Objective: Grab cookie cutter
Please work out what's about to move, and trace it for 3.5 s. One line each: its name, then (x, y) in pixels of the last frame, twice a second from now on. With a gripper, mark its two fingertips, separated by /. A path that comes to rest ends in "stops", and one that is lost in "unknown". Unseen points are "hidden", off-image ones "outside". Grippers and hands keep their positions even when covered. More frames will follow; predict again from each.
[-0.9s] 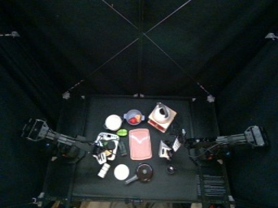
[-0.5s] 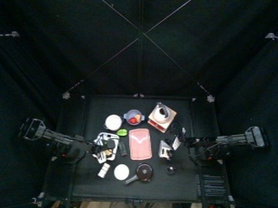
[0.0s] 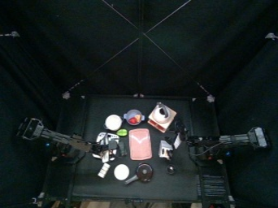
robot's left gripper: (116, 146)/(117, 157) (123, 146)/(122, 157) (120, 145)/(118, 155) (118, 146)/(115, 156) stops
robot's right gripper: (162, 138)/(167, 131) (164, 148)/(169, 141) (168, 168)/(170, 159) (169, 176)/(173, 166) (170, 175)/(174, 165) (171, 174)/(174, 167) (171, 172)/(173, 168) (169, 173)/(171, 168)

